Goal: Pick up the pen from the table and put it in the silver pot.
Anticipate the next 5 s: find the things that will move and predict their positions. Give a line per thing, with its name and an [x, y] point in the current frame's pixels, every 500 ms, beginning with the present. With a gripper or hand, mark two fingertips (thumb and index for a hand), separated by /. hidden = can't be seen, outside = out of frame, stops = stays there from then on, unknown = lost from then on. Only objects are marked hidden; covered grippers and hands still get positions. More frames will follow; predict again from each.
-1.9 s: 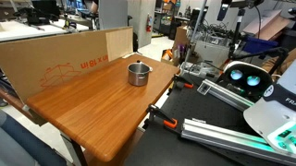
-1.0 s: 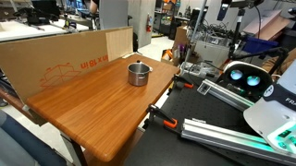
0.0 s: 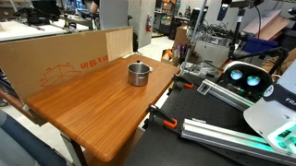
human hand: outside outside outside [290, 6]/[284, 8] outside outside outside [279, 8]/[276, 13] [266, 24]/[261, 26] [252, 38]/[247, 41] [249, 49]/[244, 52]
gripper: [219, 21]/[221, 19] [219, 21]/[221, 19] [219, 21]/[221, 19] [219, 21]/[221, 19] [219, 21]/[221, 19] [219, 21]/[221, 19] [219, 23]/[220, 22] [211, 31]/[208, 28] [187, 37]/[178, 33] [169, 44]/[156, 42] [155, 47]/[140, 46]

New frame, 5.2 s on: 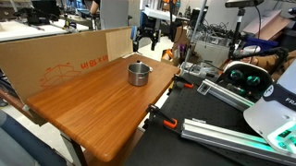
white marker pen with black cap: [145, 65] [145, 65] [145, 65] [143, 63] [142, 61] [141, 57] [141, 47] [141, 47] [141, 50] [141, 53] [138, 58]
human hand: [247, 53]/[243, 57] outside outside outside outside [260, 37]/[254, 39] [273, 26]/[265, 28] [276, 27]/[268, 29] [275, 32]/[267, 35] [274, 37]/[267, 40] [272, 41]/[266, 44]
gripper: [152, 50]/[138, 50] [148, 59]/[135, 60] [145, 63]/[135, 64] [140, 63]/[137, 63] [140, 62]/[136, 62] [138, 54]/[134, 54] [136, 42]/[132, 40] [137, 36]/[133, 34] [135, 39]/[132, 37] [135, 42]/[131, 40] [132, 49]/[129, 48]

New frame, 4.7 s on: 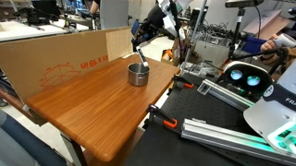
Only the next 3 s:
white marker pen with black cap: [142, 55] [137, 60] [136, 68] stops
human hand: [274, 38]/[267, 42] [272, 42]/[265, 44] [272, 35]/[265, 38] [276, 16]/[270, 20] [276, 7]/[271, 10] [273, 11]/[269, 13] outside
gripper: [135, 45]/[132, 44] [131, 50]/[127, 49] [134, 55]/[123, 53] [140, 58]/[126, 56] [151, 53]/[136, 50] [154, 51]/[139, 47] unknown

